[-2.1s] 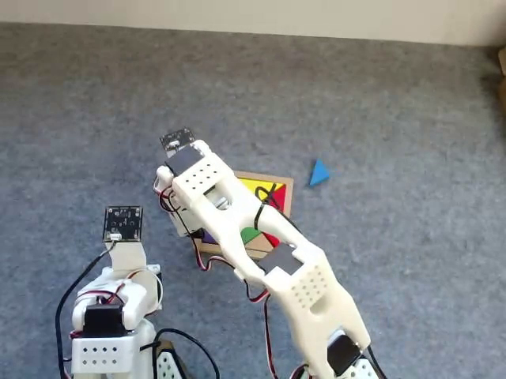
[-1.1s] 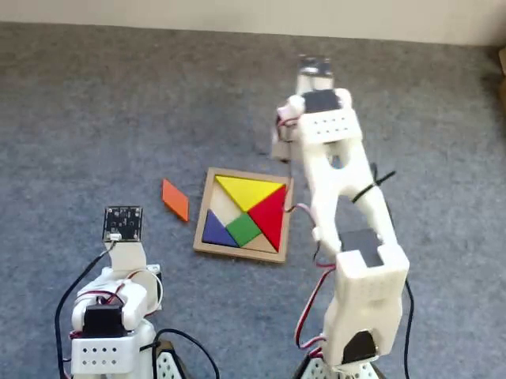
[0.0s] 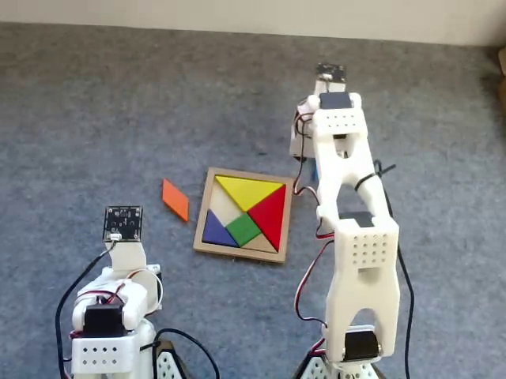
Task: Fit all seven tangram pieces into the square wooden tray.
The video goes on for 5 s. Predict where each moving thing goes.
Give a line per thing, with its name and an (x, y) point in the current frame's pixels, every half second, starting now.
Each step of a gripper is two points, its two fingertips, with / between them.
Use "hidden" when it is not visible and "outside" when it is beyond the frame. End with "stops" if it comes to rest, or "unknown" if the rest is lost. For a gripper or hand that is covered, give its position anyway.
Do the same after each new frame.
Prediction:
small blue triangle piece: (319, 173) (319, 173) (319, 173) (317, 173) (315, 176) (314, 176) (314, 175) (313, 175) (313, 177) (302, 176) (264, 187)
right gripper: (304, 160)/(334, 163) (304, 166)/(334, 169) (306, 163)/(336, 166) (306, 169)/(334, 172) (303, 174)/(329, 176) (303, 175)/(326, 178) (303, 175)/(325, 178) (302, 175)/(323, 178) (302, 178)/(323, 180) (291, 177)/(312, 179) (253, 186)/(274, 187)

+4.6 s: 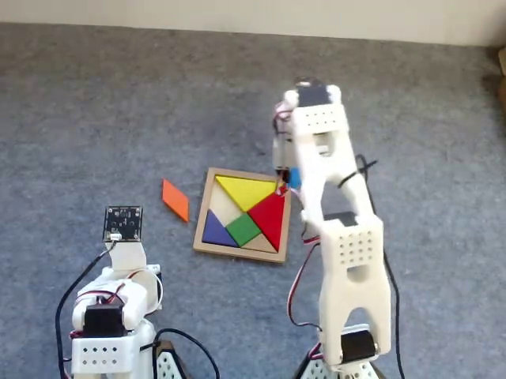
small blue triangle piece: (299, 176) (255, 190) (235, 202) (232, 208) stops
right gripper: (288, 176)/(309, 178) (244, 189)/(265, 190) (224, 201)/(244, 200) (221, 204)/(243, 204) (220, 199)/(244, 197) (240, 181)/(265, 180) (289, 159)/(314, 161) (320, 177)/(345, 181) (332, 215)/(352, 219) (342, 250)/(357, 253) (345, 264)/(358, 267)

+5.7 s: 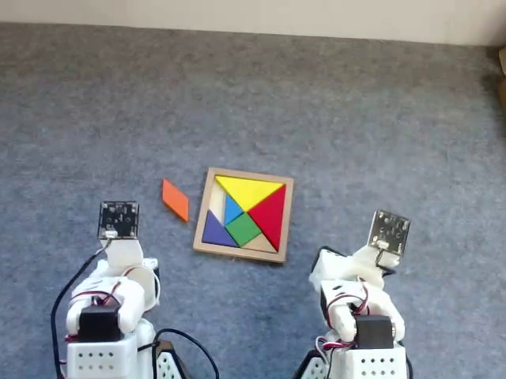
left gripper: (122, 272)/(131, 272) (122, 248)/(134, 249) (123, 224)/(136, 226) (129, 203)/(151, 204) (148, 195)/(181, 192) (160, 199)/(194, 196) (156, 200)/(190, 195) (156, 202)/(191, 195) (151, 209)/(185, 203) (148, 210)/(180, 205) (156, 199)/(187, 196)

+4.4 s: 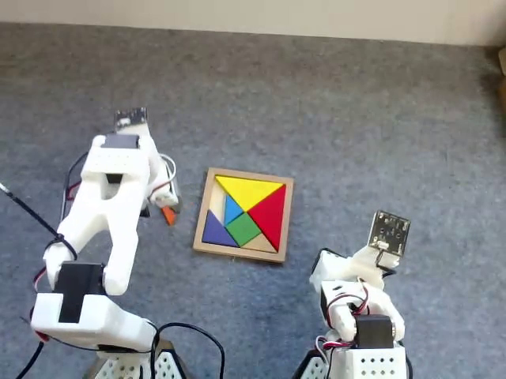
orange parallelogram piece: (166, 204) (168, 203) (162, 212) (149, 213) (133, 216) (133, 218) (139, 220) (177, 207) (209, 192) (218, 199) (221, 198)
left gripper: (145, 214)/(178, 208) (157, 195)/(188, 192) (153, 216)/(183, 212) (134, 217)/(165, 214) (115, 216)/(145, 210) (119, 211)/(147, 212) (126, 209)/(153, 213) (167, 197)/(192, 203) (199, 181)/(225, 187) (207, 187)/(232, 189) (205, 189)/(240, 191)

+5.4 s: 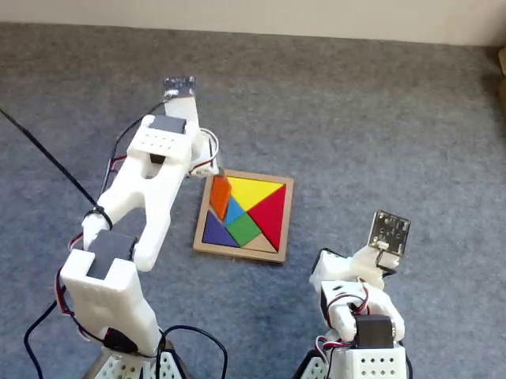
left gripper: (188, 175)/(222, 174) (184, 188)/(219, 186) (180, 199)/(216, 198) (159, 192)/(190, 195) (146, 205)/(172, 209) (139, 232)/(157, 234) (133, 255)/(145, 258) (135, 267)/(145, 270) (136, 277)/(145, 280) stops

